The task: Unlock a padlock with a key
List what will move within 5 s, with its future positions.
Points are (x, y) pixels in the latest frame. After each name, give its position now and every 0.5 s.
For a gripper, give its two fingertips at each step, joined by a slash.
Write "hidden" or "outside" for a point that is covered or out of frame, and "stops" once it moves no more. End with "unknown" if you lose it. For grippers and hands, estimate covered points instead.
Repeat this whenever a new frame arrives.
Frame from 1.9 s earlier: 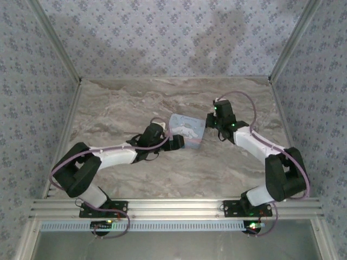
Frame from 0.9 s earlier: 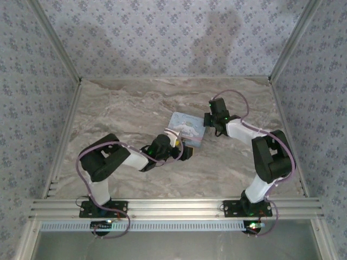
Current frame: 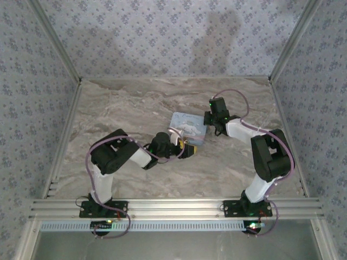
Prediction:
small metal key: hidden hidden hidden hidden hidden hidden (211, 129) (212, 128) (213, 126) (210, 135) (206, 144)
robot's left gripper: (190, 144)/(197, 147) (191, 145)/(193, 146) (191, 144)/(192, 144) (189, 145)/(191, 145) (186, 145)/(188, 145) (183, 146)/(184, 145) (183, 145)/(184, 144) (185, 141)/(187, 141) (186, 141)/(187, 140) (186, 139)/(187, 139) (187, 137)/(188, 136)
robot's right gripper: (210, 115)/(211, 115) (209, 115)/(210, 115) (209, 114)/(209, 114) (208, 116)/(208, 116) (203, 115)/(203, 115) (201, 114)/(202, 114) (211, 112)/(211, 112) (214, 118)/(215, 119) (216, 126)/(216, 126) (215, 141)/(215, 141) (207, 148)/(207, 148)

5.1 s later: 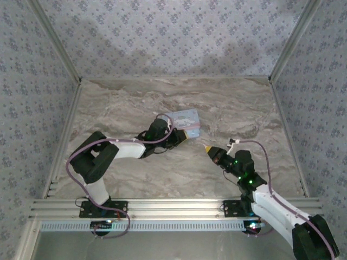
small metal key: (205, 146) (201, 141) (196, 136) (193, 137) (191, 138) (190, 139) (189, 138) (189, 137) stops
robot's left gripper: (187, 137)/(188, 136) (189, 133)/(189, 132) (189, 133)/(190, 132) (189, 133)/(190, 132) (189, 133)/(190, 132) (189, 132)/(190, 131) (189, 132)/(189, 131) (188, 131)/(189, 130) (187, 130)/(188, 129) stops
robot's right gripper: (207, 147)/(207, 148) (204, 137)/(204, 137) (199, 135)/(199, 135) (194, 139)/(194, 139) (193, 139)/(193, 139) (192, 139)/(192, 139) (191, 138)/(191, 138) (190, 137)/(191, 137) (189, 136)/(190, 137) (190, 135)/(190, 135) (189, 133)/(189, 133)

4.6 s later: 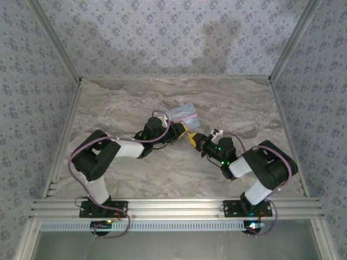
small metal key: (188, 134) (188, 134) (188, 134) (188, 136) (189, 138) (192, 141) (191, 142) (191, 142) (189, 142) stops
robot's left gripper: (188, 129)/(188, 128) (187, 128)/(188, 127) (188, 129)/(189, 128) (189, 131)/(190, 130) (189, 133)/(189, 132) (189, 139)/(190, 138) stops
robot's right gripper: (190, 135)/(190, 135) (189, 133)/(189, 133) (189, 133)/(189, 133) (189, 134)/(189, 134) (189, 136)/(189, 137) (194, 140)/(195, 143) (194, 147)/(197, 150) (191, 143)/(192, 145) (190, 143)/(190, 143) (188, 140)/(188, 141) (187, 141)/(189, 143)

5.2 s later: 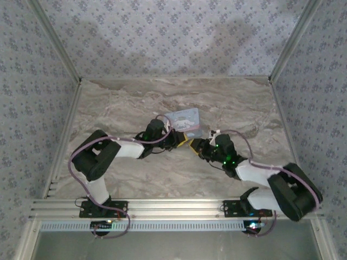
light blue cartoon tin box: (183, 124) (183, 125) (183, 125) (183, 125) (183, 125) (183, 125) (183, 125) (183, 126) (183, 128) (184, 132) (183, 131)
small metal key: (188, 142) (187, 142) (186, 143) hidden hidden hidden hidden hidden (187, 147) (188, 152) (188, 153)
robot's left gripper: (187, 139)/(188, 138) (187, 138)/(188, 137) (187, 138)/(188, 137) (187, 138)/(188, 137) (187, 138)/(188, 137) (187, 138)/(188, 137) (187, 138)/(188, 137) (187, 138)/(187, 137) (184, 145)/(185, 144) (183, 147)/(187, 144) (178, 147)/(183, 145)
robot's right gripper: (190, 142)/(192, 145) (192, 143)/(198, 144) (187, 145)/(194, 144) (185, 144)/(192, 142) (184, 142)/(190, 140) (185, 143)/(188, 142) (185, 143)/(186, 143) (183, 144)/(188, 143) (192, 149)/(197, 148) stops

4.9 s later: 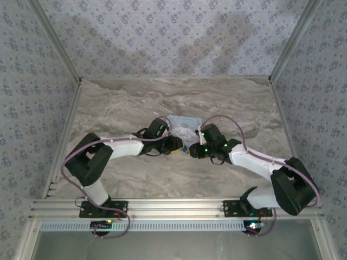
light blue cartoon tin box: (184, 132) (182, 131) (181, 128) (181, 127) (181, 127) (181, 127) (180, 127) (180, 127) (178, 127) (175, 126) (173, 125)
robot's left gripper: (179, 148)/(184, 146) (172, 145)/(177, 143) (167, 145)/(173, 143) (163, 149)/(168, 146) (161, 148)/(167, 145) (161, 148)/(167, 145) (158, 146)/(164, 142) (154, 141)/(160, 137) stops
robot's right gripper: (191, 150)/(197, 149) (191, 146)/(197, 145) (188, 139)/(194, 138) (185, 149)/(193, 146) (183, 150)/(191, 146) (186, 148)/(189, 147) (185, 149)/(185, 148) (186, 150)/(187, 150) (185, 148)/(185, 148) (179, 143)/(179, 143) (173, 140)/(173, 140)

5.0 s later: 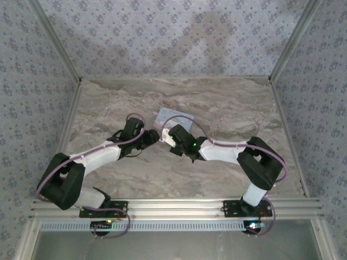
robot's left gripper: (152, 139)/(158, 135) (151, 138)/(157, 134) (149, 139)/(155, 135) (143, 142)/(151, 137) (142, 145)/(150, 139) (142, 145)/(150, 139) (142, 145)/(150, 139) (132, 136)/(148, 129) (91, 129)/(111, 124) (94, 130)/(112, 126) (94, 126)/(113, 123)
robot's right gripper: (174, 140)/(174, 139) (171, 144)/(171, 144) (182, 138)/(182, 138) (215, 130)/(215, 130) (214, 130)/(214, 130) (223, 135)/(224, 136) (219, 134)/(226, 136) (220, 124)/(239, 128) (238, 122)/(258, 125) (238, 124)/(257, 127) (236, 123)/(255, 125)

